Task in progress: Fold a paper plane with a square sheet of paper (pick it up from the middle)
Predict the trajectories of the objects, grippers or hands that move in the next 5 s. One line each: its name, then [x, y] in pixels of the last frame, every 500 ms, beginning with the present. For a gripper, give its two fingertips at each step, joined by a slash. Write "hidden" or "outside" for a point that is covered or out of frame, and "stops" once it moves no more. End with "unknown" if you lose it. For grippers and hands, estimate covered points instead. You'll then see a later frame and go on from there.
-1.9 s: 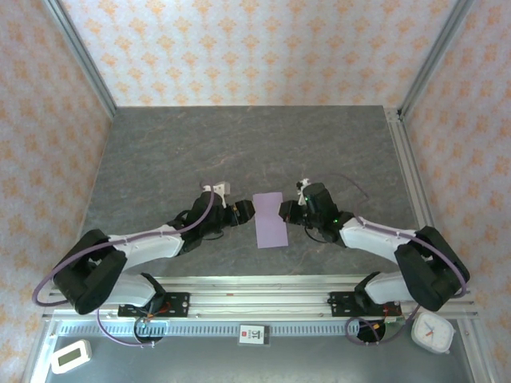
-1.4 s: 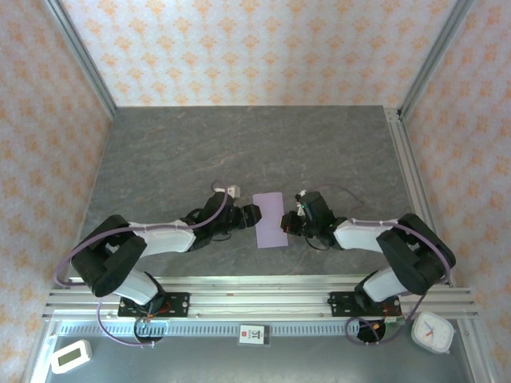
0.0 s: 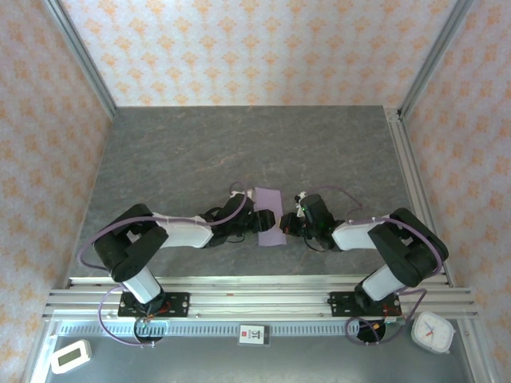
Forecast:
robot's left gripper: [259, 221]/[273, 218] [259, 215]/[271, 212] [264, 217]/[264, 217] [261, 222]/[261, 222] [258, 227]/[258, 227] [258, 226]/[258, 226] [258, 226]/[258, 226] [246, 209]/[254, 205] [264, 202]/[264, 202] stops
robot's right gripper: [281, 223]/[281, 223] [281, 223]/[281, 223] [281, 223]/[281, 223] [273, 215]/[283, 215] [255, 243]/[270, 236] [254, 246]/[266, 239] [262, 241]/[262, 241] [261, 240]/[261, 240] [260, 240]/[260, 240] [262, 230]/[262, 230] [269, 225]/[269, 225]

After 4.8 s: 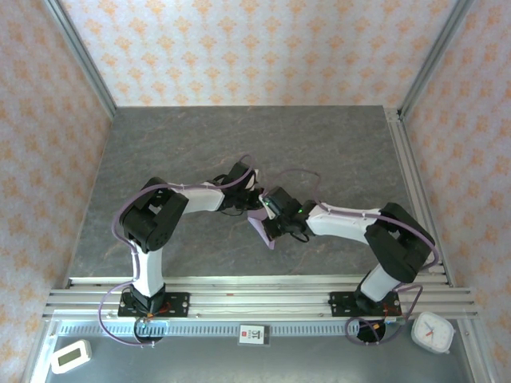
robot's left gripper: [263, 203]/[264, 203] [264, 203]/[264, 203] [264, 203]/[264, 203] [262, 202]/[262, 202] [254, 205]/[254, 205] [263, 216]/[263, 216] [257, 219]/[257, 219] [257, 211]/[257, 211] [252, 212]/[252, 212] [261, 220]/[261, 220] [258, 227]/[258, 227]

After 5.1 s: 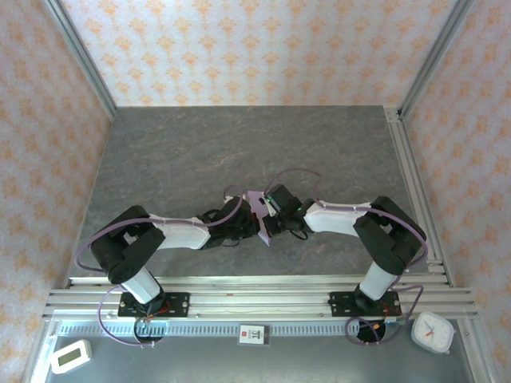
purple paper sheet: [260, 213] [260, 213] [261, 212] [261, 211] [260, 210] [259, 209] [260, 208] [261, 208] [260, 208] [251, 209] [240, 214]
robot's left gripper: [258, 225]/[258, 225] [255, 213]/[255, 213] [254, 212]/[254, 212] [254, 212]/[254, 212] [250, 209]/[250, 209] [251, 209]/[251, 209] [252, 209]/[252, 209] [253, 208]/[253, 208] [255, 209]/[255, 209] [247, 214]/[247, 214] [236, 221]/[236, 220]
robot's right gripper: [269, 224]/[269, 224] [269, 224]/[269, 224] [268, 224]/[269, 223] [264, 216]/[264, 216] [255, 223]/[255, 223] [263, 231]/[263, 231] [255, 228]/[255, 228] [260, 231]/[260, 231] [268, 233]/[268, 233] [275, 228]/[275, 228] [276, 217]/[276, 217]

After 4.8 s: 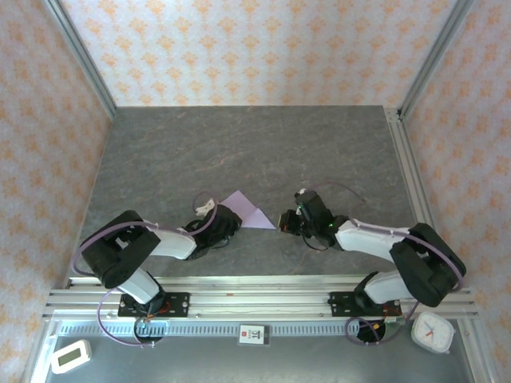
robot's left gripper: [238, 219]/[238, 219] [236, 221]/[236, 221] [236, 221]/[236, 221] [235, 221]/[235, 221] [235, 221]/[235, 221] [234, 221]/[234, 221] [233, 221]/[234, 221] [242, 213]/[242, 213] [259, 214]/[259, 214] [262, 218]/[262, 218] [259, 220]/[259, 220]
robot's right gripper: [282, 221]/[282, 221] [261, 223]/[261, 223] [250, 222]/[250, 222] [261, 224]/[261, 224] [258, 212]/[258, 212] [250, 221]/[250, 221] [264, 217]/[264, 217] [261, 221]/[261, 221] [270, 207]/[270, 207] [272, 214]/[272, 214] [274, 214]/[274, 214]

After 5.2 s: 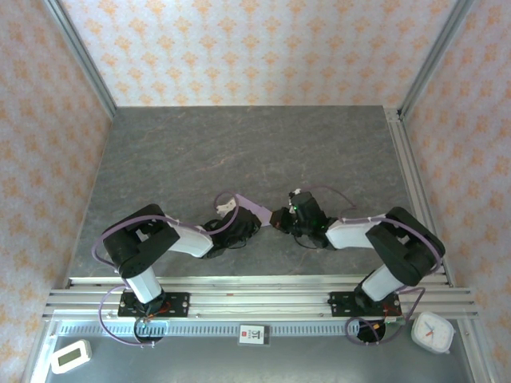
purple paper sheet: [248, 215] [247, 213] [252, 209] [254, 208] [255, 206] [255, 206] [255, 206] [255, 206] [250, 208] [246, 210] [244, 210]
robot's left gripper: [258, 220]/[258, 220] [256, 220]/[256, 220] [256, 220]/[256, 220] [255, 214]/[255, 214] [258, 216]/[258, 216] [256, 217]/[256, 217] [255, 217]/[255, 217] [271, 203]/[271, 202] [261, 215]/[261, 215] [247, 216]/[247, 216] [223, 219]/[223, 219]

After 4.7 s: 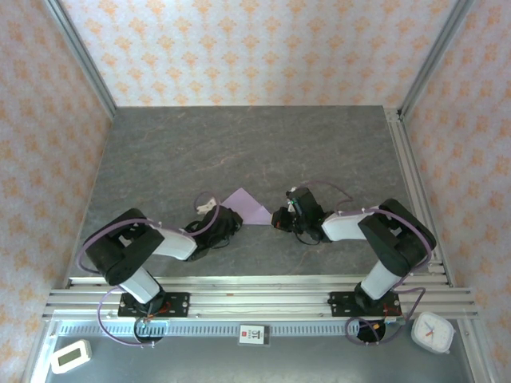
robot's left gripper: [238, 218]/[238, 218] [239, 201]/[239, 201] [249, 215]/[249, 215] [248, 214]/[248, 214] [248, 214]/[248, 214] [248, 214]/[248, 214] [248, 215]/[248, 214] [249, 216]/[249, 216] [238, 217]/[240, 216] [231, 225]/[238, 221] [237, 228]/[242, 223]
robot's right gripper: [274, 222]/[274, 222] [273, 221]/[273, 221] [271, 219]/[271, 219] [266, 220]/[266, 220] [257, 219]/[257, 219] [269, 219]/[269, 219] [285, 221]/[285, 221] [263, 215]/[263, 215] [267, 221]/[267, 221] [267, 228]/[267, 228] [267, 228]/[267, 228]

